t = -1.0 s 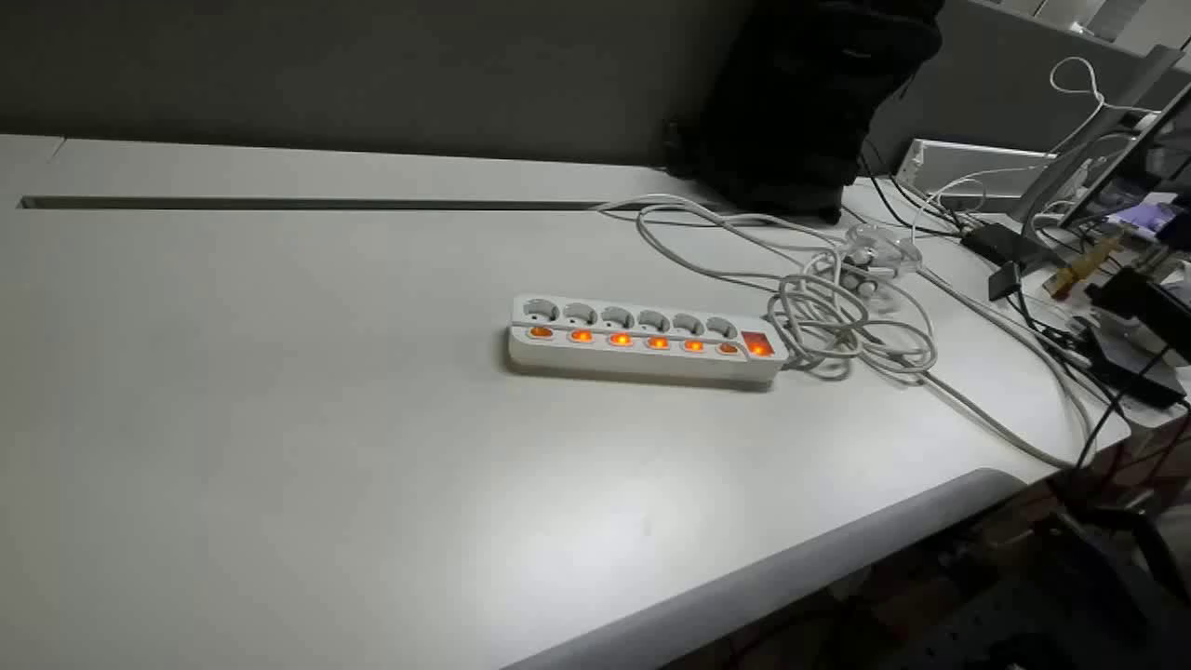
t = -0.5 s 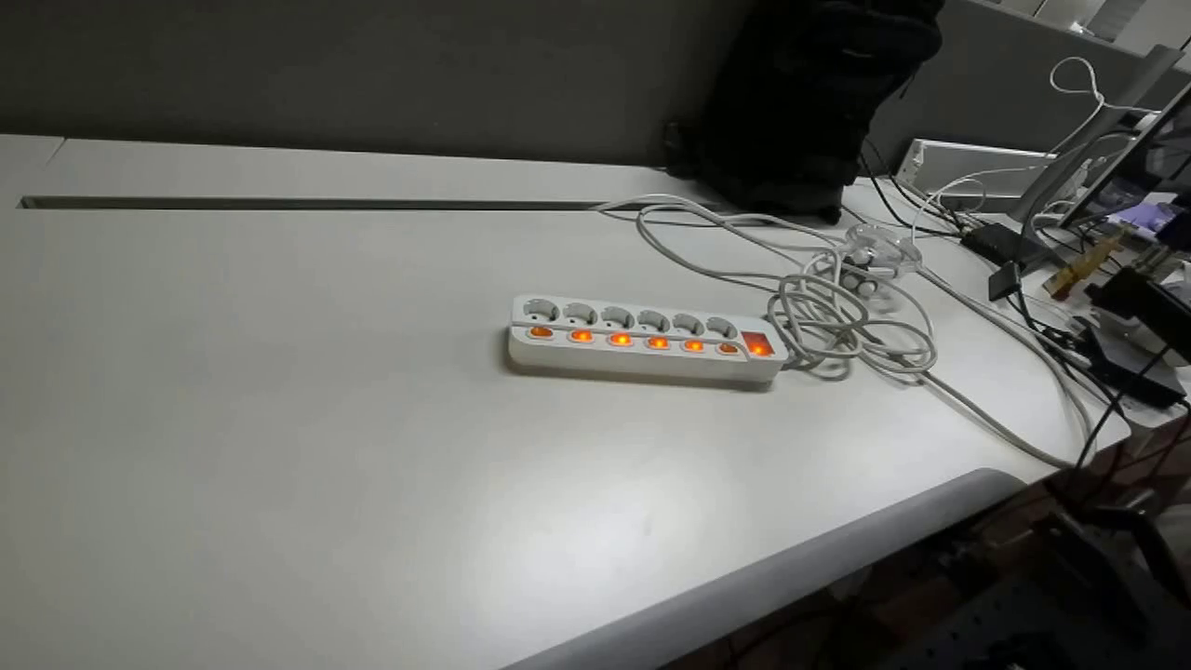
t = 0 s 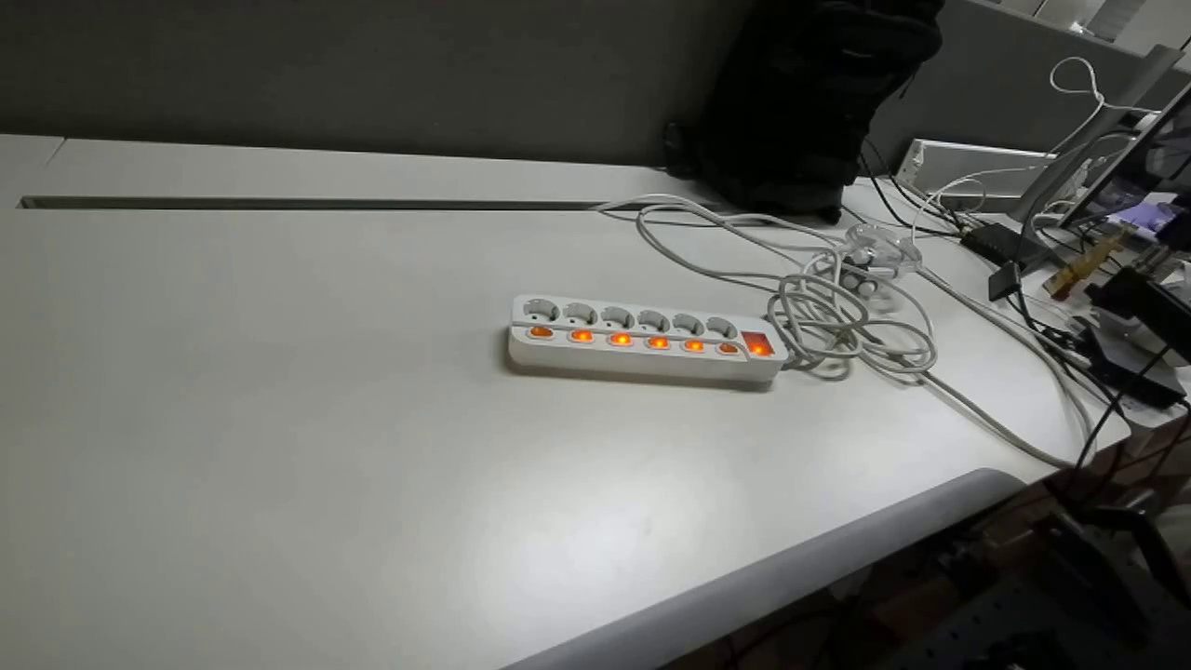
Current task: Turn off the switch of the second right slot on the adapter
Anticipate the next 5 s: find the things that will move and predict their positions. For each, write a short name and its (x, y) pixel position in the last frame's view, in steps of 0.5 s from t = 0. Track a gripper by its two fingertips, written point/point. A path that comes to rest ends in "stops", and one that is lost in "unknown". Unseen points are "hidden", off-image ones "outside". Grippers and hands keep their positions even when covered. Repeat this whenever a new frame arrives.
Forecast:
black robot gripper: outside (1041, 122)/(1073, 138) (861, 223)/(908, 227) (756, 293)/(817, 290) (742, 306)/(783, 306) (727, 320)/(748, 322) (719, 328)/(728, 332) (718, 332)/(727, 335) (712, 338)/(721, 341) stops

